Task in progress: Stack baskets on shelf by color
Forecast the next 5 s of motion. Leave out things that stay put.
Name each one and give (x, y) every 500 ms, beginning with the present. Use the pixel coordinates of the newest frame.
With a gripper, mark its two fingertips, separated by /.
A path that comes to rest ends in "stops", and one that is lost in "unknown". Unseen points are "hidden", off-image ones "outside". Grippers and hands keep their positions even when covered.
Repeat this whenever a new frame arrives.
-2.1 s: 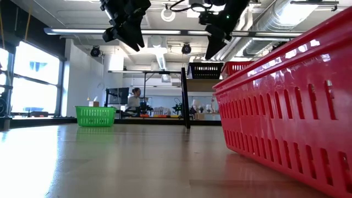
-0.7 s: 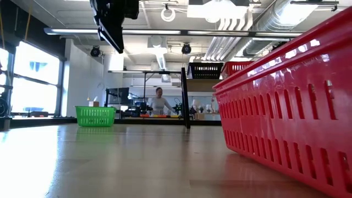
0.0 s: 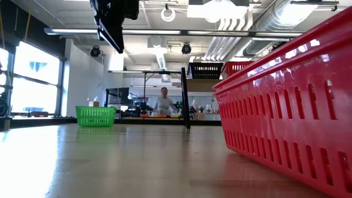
red plastic basket: (294, 99) (294, 99) (294, 99) (294, 99) (295, 100) (296, 97) (294, 83) (287, 67) (286, 70) stops
red plastic basket: (294, 109) (294, 109) (294, 109) (294, 109) (295, 109) (296, 106) (294, 91) (287, 72) (286, 76) stops
robot's right gripper: outside outside outside outside outside outside outside (350, 7)/(350, 7) (315, 22)/(315, 22) (322, 18)/(322, 18) (318, 5)/(318, 6)

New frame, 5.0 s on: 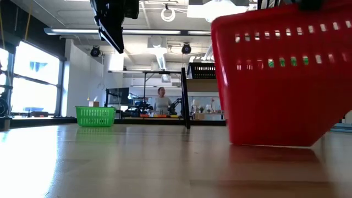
red plastic basket: (285, 70) (286, 82) (289, 111) (289, 111) (289, 111) (291, 111) (293, 111) (287, 89) (275, 51) (262, 35) (252, 37)
red plastic basket: (285, 76) (286, 87) (289, 117) (289, 117) (289, 117) (291, 117) (293, 116) (287, 96) (278, 104) (271, 120) (260, 121)
robot's right gripper: (318, 5)/(318, 6) outside/(316, 4) outside/(314, 4) outside/(333, 8) (351, 23)/(334, 39) outside/(351, 62) outside outside outside outside outside

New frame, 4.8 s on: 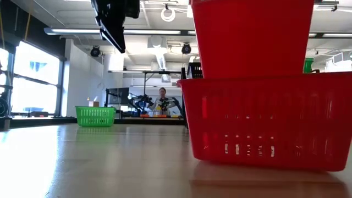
red plastic basket: (253, 36) (251, 37) (251, 37) (251, 37) (250, 37) (246, 36) (233, 34) (232, 31) (239, 36) (246, 40) (246, 46)
red plastic basket: (268, 121) (249, 120) (249, 120) (249, 120) (245, 120) (240, 120) (229, 119) stops
robot's right gripper: outside outside outside outside outside outside outside outside (255, 0)/(255, 0) (256, 25)/(256, 25) (253, 33)/(253, 33)

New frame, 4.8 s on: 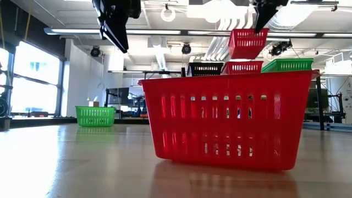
red plastic basket: (248, 43) (243, 50) (241, 58) (243, 62) (243, 64) (244, 72) stops
robot's left gripper: (126, 53)/(127, 50) (126, 53)/(127, 50) (126, 54)/(127, 51) (125, 56)/(127, 54) (125, 56)/(127, 54) (125, 56)/(127, 54) (125, 55)/(127, 52) (125, 54)/(126, 51) (125, 51)/(126, 48) (124, 46)/(124, 42) (119, 39)/(119, 33)
robot's right gripper: (256, 33)/(256, 33) (251, 38)/(251, 38) (248, 48)/(248, 48) (252, 52)/(251, 52) (252, 51)/(249, 50) (256, 44)/(255, 44) (260, 22)/(259, 25) (287, 16)/(286, 21) outside outside outside

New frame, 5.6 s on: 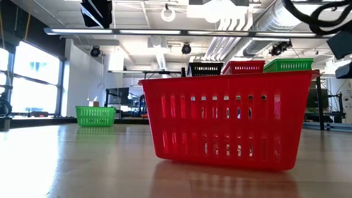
black plastic basket: hidden hidden (330, 52) (267, 14) (207, 18) (179, 38) (163, 33) (161, 26) (157, 26) (154, 27) (162, 29)
robot's left gripper: (108, 29)/(107, 21) (107, 28)/(104, 16) (111, 27)/(104, 15) (119, 26)/(109, 17) (120, 15)/(105, 8) outside (135, 21)/(119, 21) (132, 32)/(124, 32) (125, 30)/(125, 30) (130, 33)/(130, 33) (145, 36)/(145, 36)
robot's right gripper: outside outside outside (307, 15)/(307, 16) (246, 27)/(246, 27) (222, 54)/(222, 54) (204, 52)/(204, 52) (202, 38)/(202, 38) (197, 40)/(199, 42) (187, 26)/(194, 34) (196, 21)/(201, 28)

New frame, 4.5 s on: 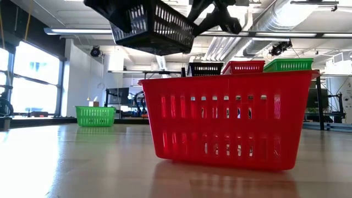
black plastic basket: (154, 26) (161, 30) (173, 24) (171, 10) (176, 4) (183, 15) (191, 29) (198, 43) (200, 50) (201, 56) (202, 60)
robot's left gripper: (129, 32)/(129, 32) (144, 36)/(144, 36) (172, 30)/(172, 30) (175, 13)/(175, 13) outside (196, 7)/(196, 7) (204, 33)/(204, 33) (203, 47)/(203, 47) (204, 53)/(204, 53) (204, 57)/(204, 57) (204, 57)/(205, 57)
robot's right gripper: (187, 27)/(194, 35) (196, 23)/(201, 29) (210, 7)/(214, 12) (218, 17)/(222, 20) (226, 26)/(231, 28) (229, 29)/(234, 31) (236, 34)/(242, 35) stops

